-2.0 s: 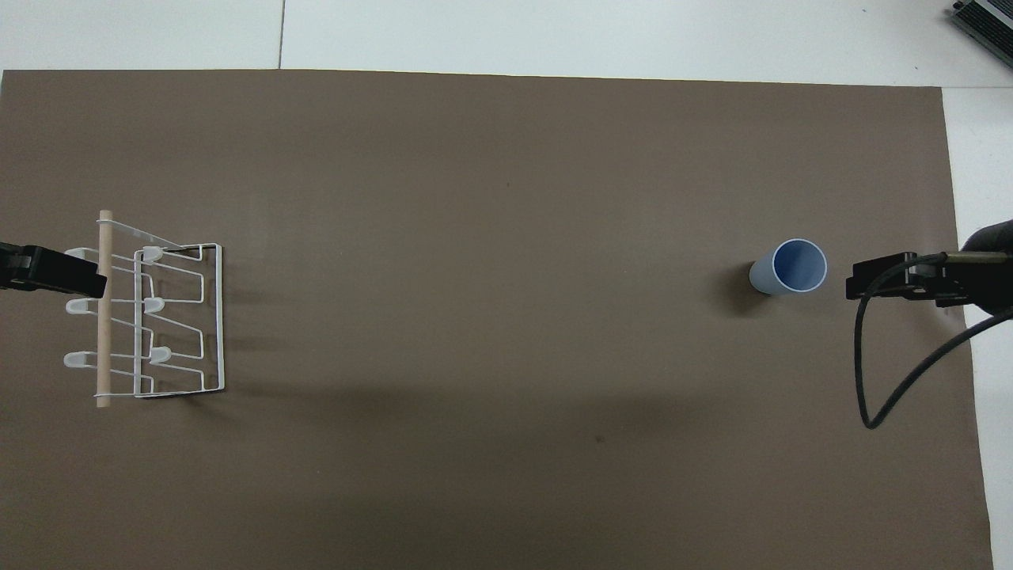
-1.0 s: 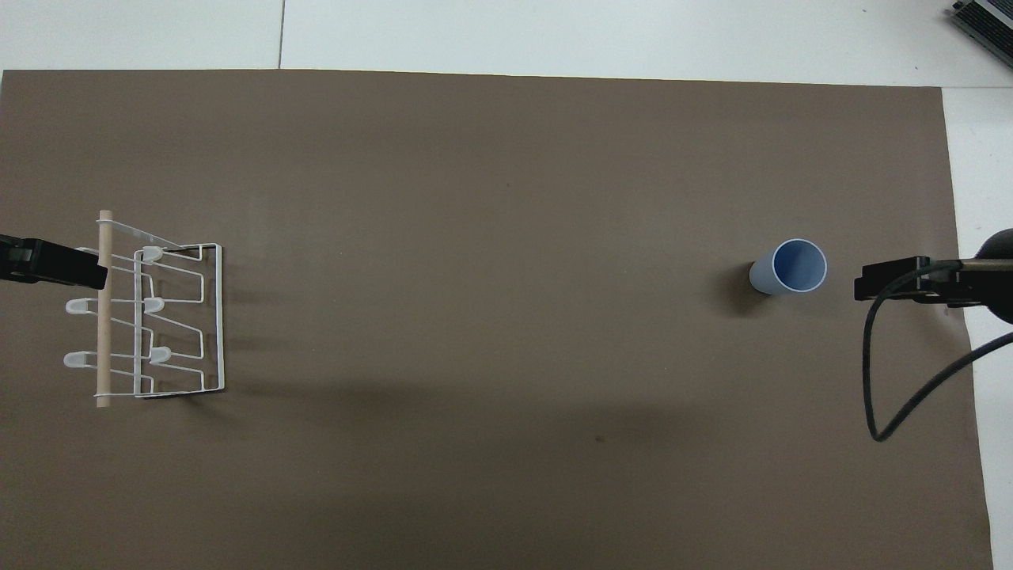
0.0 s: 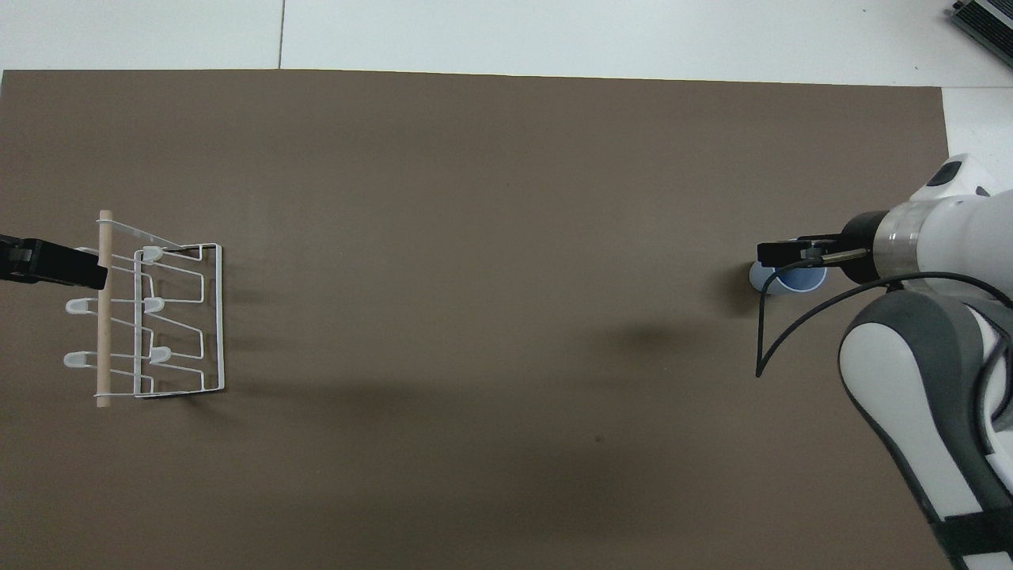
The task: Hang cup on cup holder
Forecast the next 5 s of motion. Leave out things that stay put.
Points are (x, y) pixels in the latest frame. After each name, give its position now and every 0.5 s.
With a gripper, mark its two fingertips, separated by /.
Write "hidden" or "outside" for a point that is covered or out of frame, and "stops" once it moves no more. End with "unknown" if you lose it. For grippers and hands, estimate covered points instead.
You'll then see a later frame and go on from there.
light blue cup: (788, 268) (788, 268) (788, 267) (784, 265) (779, 261) (777, 258) (826, 252) (881, 272) (846, 272) (760, 284) (639, 309)
robot's left gripper: (94, 276)/(3, 267) (95, 276)/(4, 267) (99, 276)/(8, 267) (101, 276)/(11, 267) (107, 277)/(17, 266) (108, 277)/(18, 266) (108, 278)/(18, 267) (108, 280)/(18, 269) (108, 280)/(18, 269) (131, 282)/(43, 268) (180, 299)/(108, 261)
robot's right gripper: (826, 252)/(761, 258) (796, 242)/(737, 246) (776, 259)/(723, 267) (771, 264)/(729, 272) (758, 265)/(754, 266) (763, 262)/(759, 263) (808, 258)/(804, 258) (873, 279)/(868, 280) (843, 278)/(839, 279) (760, 285)/(756, 286) (634, 296)/(631, 296)

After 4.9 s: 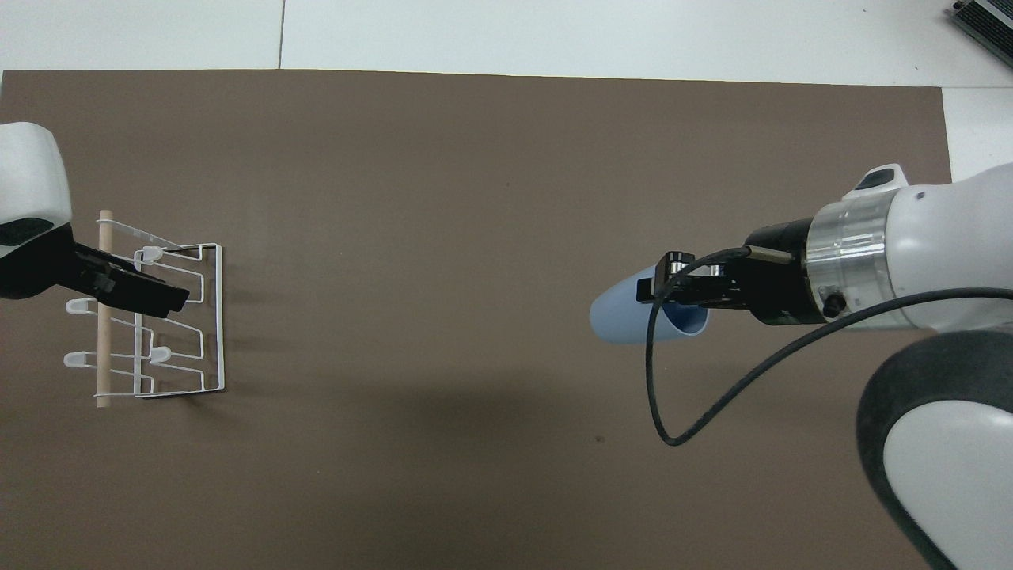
light blue cup: (649, 306) (560, 331) (488, 351) (446, 345) (429, 343) (427, 342) (429, 343) (429, 344) (422, 338) (389, 322) (311, 299)
robot's left gripper: (175, 296)/(99, 262) (247, 329)/(190, 266) (287, 325)/(259, 242) (333, 362)/(330, 274) (381, 385)/(376, 300) (393, 393)/(382, 310) (424, 385)/(407, 307) (424, 372)/(411, 311) (421, 368)/(408, 306) (377, 349)/(365, 289) (282, 322)/(273, 262)
robot's right gripper: (647, 294)/(643, 293) (556, 311)/(553, 310) (484, 329)/(481, 326) (443, 320)/(440, 318) (421, 317)/(417, 314) (421, 316)/(418, 313) (422, 317)/(418, 314) (422, 319)/(419, 316) (432, 317)/(419, 305) (454, 318)/(423, 289) (558, 316)/(524, 295)

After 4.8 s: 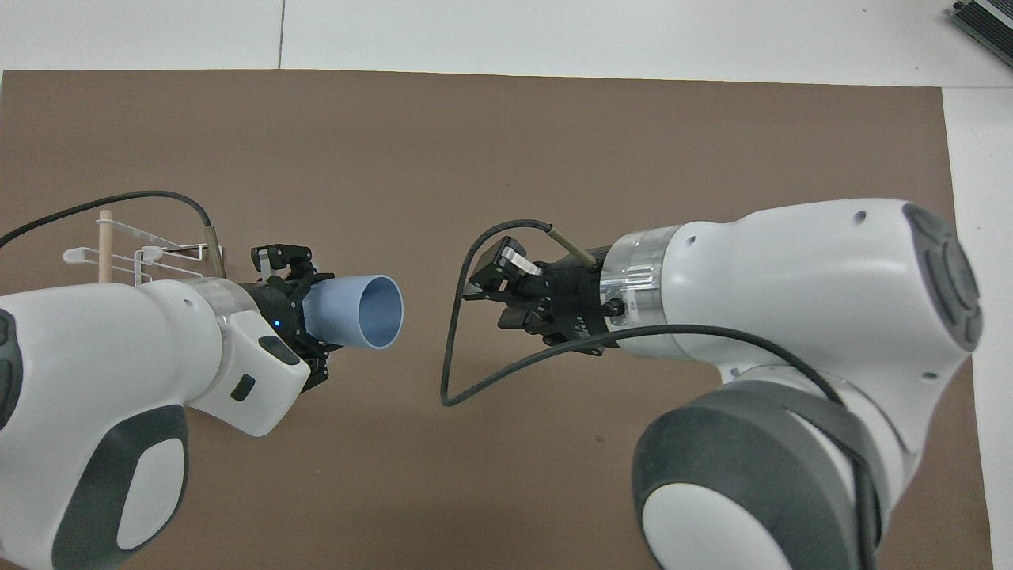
light blue cup: (351, 312) (254, 280) (166, 262) (85, 245) (56, 240) (61, 248) (64, 252) (127, 254) hidden hidden (182, 263)
robot's left gripper: (333, 337)/(324, 277) (216, 297)/(211, 235) (113, 286)/(112, 222) (54, 269)/(54, 205) (40, 263)/(39, 201) (51, 275)/(51, 216) (54, 275)/(54, 218) (56, 278)/(56, 213) (54, 279)/(53, 206) (56, 306)/(36, 232) (108, 347)/(60, 283)
robot's right gripper: (498, 318)/(466, 291) (625, 306)/(591, 292) (718, 287)/(679, 286) (833, 281)/(790, 287) (886, 299)/(829, 303) (916, 297)/(832, 302) (904, 264)/(819, 270) (904, 260)/(818, 257) (911, 260)/(826, 255) stops

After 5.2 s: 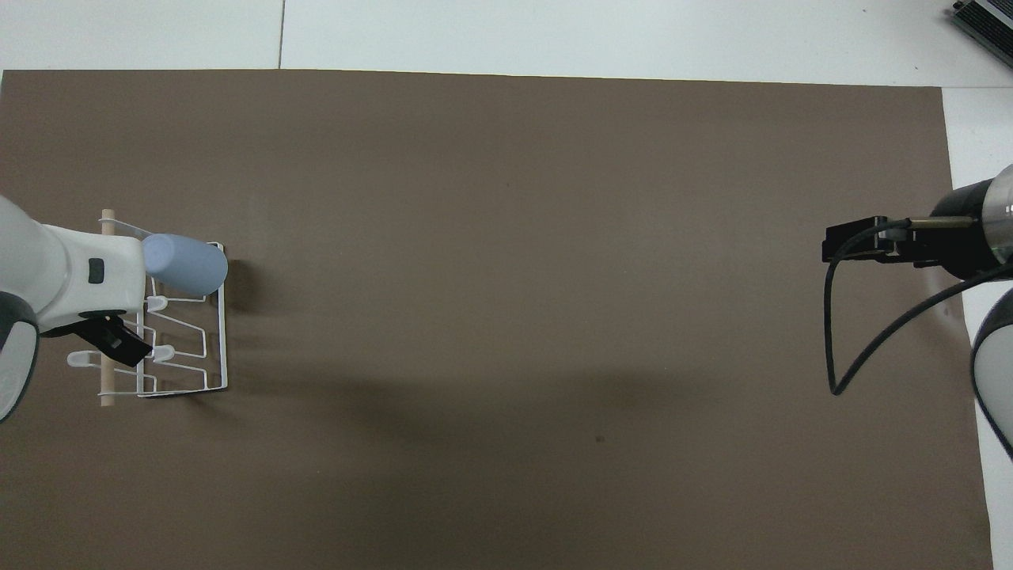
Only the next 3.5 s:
robot's left gripper: (129, 341)/(63, 293) (152, 326)/(67, 300) (147, 313)/(56, 297) (119, 302)/(26, 290) (108, 296)/(17, 287) (108, 280)/(15, 269) (112, 269)/(18, 256) (114, 290)/(21, 278)

